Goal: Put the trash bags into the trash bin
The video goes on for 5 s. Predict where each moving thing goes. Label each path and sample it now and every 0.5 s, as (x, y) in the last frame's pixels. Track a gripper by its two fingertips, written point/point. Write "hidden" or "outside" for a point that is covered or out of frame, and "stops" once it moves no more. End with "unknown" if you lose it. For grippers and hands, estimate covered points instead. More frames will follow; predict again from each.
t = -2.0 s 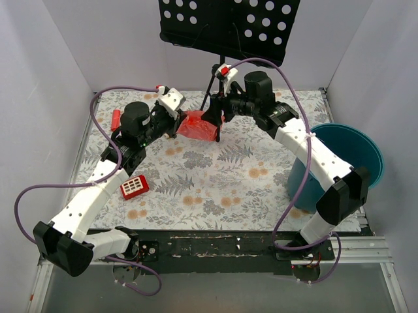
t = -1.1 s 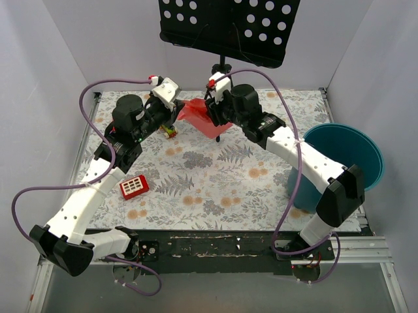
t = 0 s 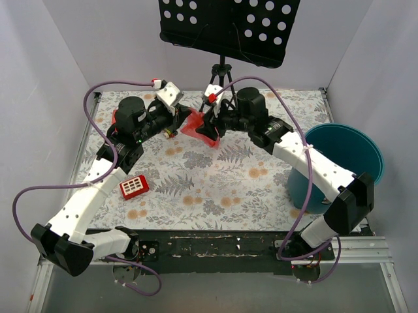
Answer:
red translucent trash bag: (199, 128) (190, 134) (197, 137) (201, 140) (200, 143) (202, 141) (199, 143) (197, 136) (193, 138) (191, 143) (193, 139)
robot's left gripper: (192, 109)/(193, 110) (188, 111)/(189, 112) (181, 114)/(193, 129) (193, 106)/(205, 129) (198, 103)/(203, 126) (201, 122)/(201, 123) (192, 124)/(193, 126) (191, 116)/(191, 117) (185, 119)/(186, 120) stops
robot's right gripper: (196, 130)/(201, 119) (194, 131)/(196, 126) (197, 121)/(197, 121) (196, 122)/(196, 122) (199, 124)/(199, 124) (206, 130)/(208, 123) (217, 130)/(224, 118) (211, 133)/(218, 125) (207, 127)/(213, 121) (210, 135)/(212, 126) (209, 129)/(213, 122)

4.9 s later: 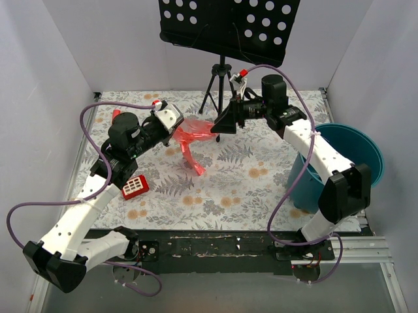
red translucent trash bag: (193, 138) (193, 142) (192, 146) (193, 147) (193, 144) (194, 145) (192, 143) (191, 143) (195, 140) (198, 136) (199, 136)
robot's left gripper: (183, 118)/(184, 119) (183, 119)/(185, 121) (180, 108)/(193, 127) (187, 119)/(199, 134) (192, 117)/(199, 123) (197, 123)/(198, 124) (195, 122)/(196, 123) (186, 117)/(187, 118) (187, 121)/(188, 122) (179, 119)/(189, 129) (192, 118)/(197, 124)
robot's right gripper: (210, 129)/(214, 121) (199, 132)/(199, 132) (199, 116)/(199, 116) (202, 116)/(202, 116) (202, 114)/(202, 114) (205, 119)/(205, 119) (196, 123)/(200, 120) (212, 116)/(212, 116) (215, 117)/(215, 117) (210, 97)/(210, 97) (205, 101)/(205, 101)

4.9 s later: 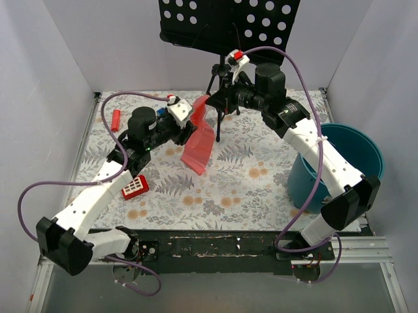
red translucent trash bag: (199, 137) (199, 132) (199, 131) (199, 127) (209, 125) (209, 130) (206, 139) (202, 143) (199, 142) (202, 136) (208, 127)
robot's left gripper: (189, 117)/(197, 126) (196, 118)/(197, 119) (193, 114)/(194, 115) (194, 111)/(195, 112) (185, 114)/(186, 115) (182, 122)/(183, 123) (182, 127)/(183, 127) (180, 126)/(181, 126) (182, 121)/(183, 122) (181, 120)/(182, 121) (174, 128)/(175, 129)
robot's right gripper: (206, 100)/(206, 100) (207, 100)/(213, 96) (210, 113)/(218, 105) (203, 116)/(206, 113) (219, 108)/(219, 108) (237, 122)/(237, 122) (227, 132)/(233, 122) (215, 140)/(217, 126) (211, 153)/(212, 134) (199, 138)/(200, 132) (247, 109)/(247, 109)

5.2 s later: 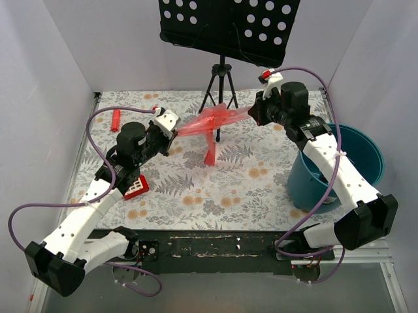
red translucent trash bag: (212, 124) (227, 139) (222, 133) (218, 124) (214, 118) (206, 125) (199, 137) (207, 131) (216, 125) (220, 124) (218, 140)
robot's left gripper: (175, 131)/(176, 132) (187, 124)/(201, 143) (201, 131)/(217, 145) (206, 132)/(207, 133) (168, 113)/(169, 113) (170, 110)/(171, 111) (174, 111)/(175, 111) (169, 110)/(170, 110) (161, 113)/(162, 113) (162, 112)/(164, 113) (184, 107)/(197, 124)
robot's right gripper: (250, 111)/(250, 111) (246, 112)/(246, 112) (239, 105)/(239, 105) (247, 102)/(247, 102) (270, 110)/(270, 110) (243, 130)/(254, 116) (208, 146)/(213, 128) (211, 124)/(211, 124) (250, 109)/(250, 109) (258, 107)/(258, 107) (224, 109)/(224, 109)

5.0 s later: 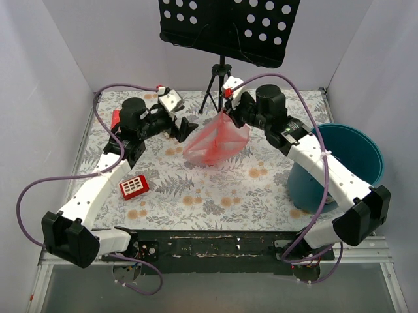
red translucent trash bag: (217, 142) (212, 139) (208, 141) (204, 143) (200, 142) (200, 138) (205, 135) (217, 130) (223, 133) (229, 138) (211, 144)
robot's left gripper: (186, 108)/(199, 125) (203, 114)/(215, 130) (208, 122)/(216, 142) (211, 127)/(213, 132) (208, 127)/(208, 128) (203, 118)/(204, 118) (196, 125)/(197, 126) (186, 127)/(189, 129) (186, 128)/(187, 129) (183, 127)/(195, 137) (176, 152)/(177, 152)
robot's right gripper: (223, 109)/(223, 109) (216, 107)/(216, 107) (217, 109)/(217, 109) (217, 113)/(217, 113) (218, 125)/(231, 109) (210, 134)/(222, 116) (224, 115)/(224, 115) (252, 106)/(252, 106) (262, 107)/(262, 107) (259, 113)/(259, 113) (249, 126)/(250, 125)

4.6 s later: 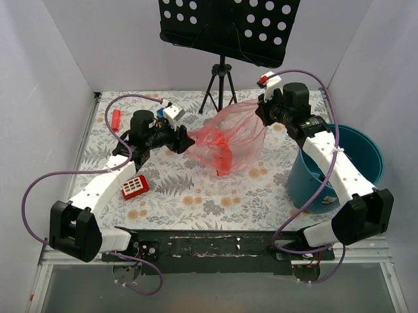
red translucent trash bag: (230, 139) (203, 145) (171, 140) (153, 134) (146, 106) (156, 109) (185, 198) (161, 150) (127, 81) (144, 106) (168, 149)
robot's left gripper: (187, 134)/(195, 141) (170, 150)/(171, 150) (134, 134)/(135, 134) (130, 157)/(131, 157) (81, 35)/(82, 35) (156, 188)/(157, 189) (151, 171)/(152, 172) (141, 174)/(142, 173) (83, 48)/(84, 47) (173, 189)/(174, 190) (167, 165)/(167, 166)
robot's right gripper: (257, 111)/(257, 111) (236, 135)/(236, 135) (193, 118)/(193, 118) (186, 138)/(186, 138) (163, 57)/(163, 57) (207, 189)/(207, 189) (206, 184)/(206, 184) (220, 171)/(220, 171) (168, 61)/(168, 61) (233, 221)/(233, 221) (210, 181)/(210, 181)

